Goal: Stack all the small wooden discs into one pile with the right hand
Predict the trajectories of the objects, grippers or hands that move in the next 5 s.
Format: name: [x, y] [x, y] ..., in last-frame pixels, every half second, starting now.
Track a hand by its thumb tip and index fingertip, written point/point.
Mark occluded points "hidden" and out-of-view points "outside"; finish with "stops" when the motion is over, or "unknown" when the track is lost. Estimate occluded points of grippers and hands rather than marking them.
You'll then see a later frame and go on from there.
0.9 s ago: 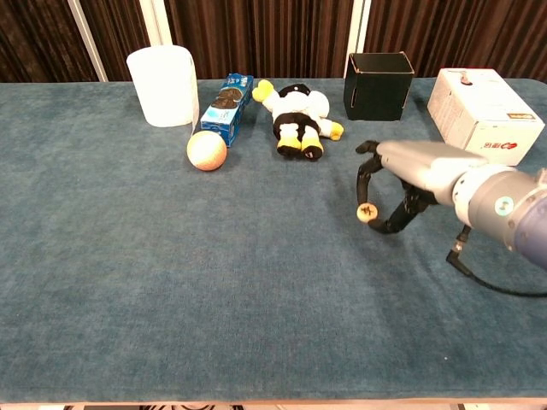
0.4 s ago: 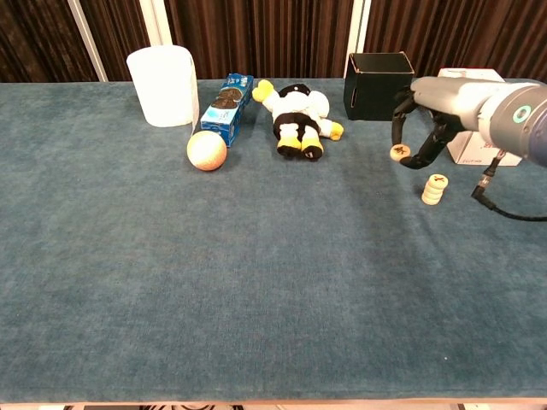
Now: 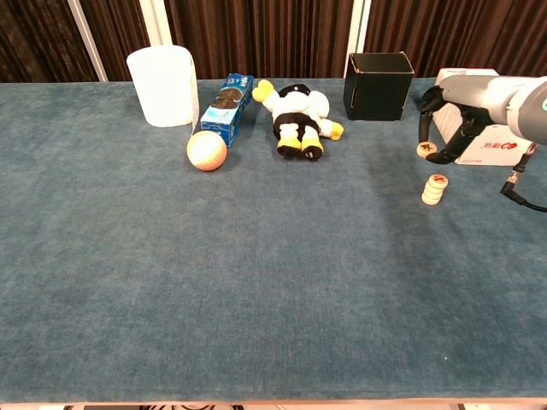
small wooden disc with black character: [426, 149] [445, 162] [449, 168] [445, 172] [444, 174] [442, 174] stops
right robot hand: [429, 158]/[423, 142] [449, 170]/[443, 154] [452, 176]/[446, 160] [448, 180]/[443, 163] [447, 181]/[441, 165] [445, 182]/[439, 166] [443, 183]/[437, 167] [444, 182]/[437, 166] [436, 175]/[426, 155] [437, 152]/[413, 105] [526, 157]/[485, 83]

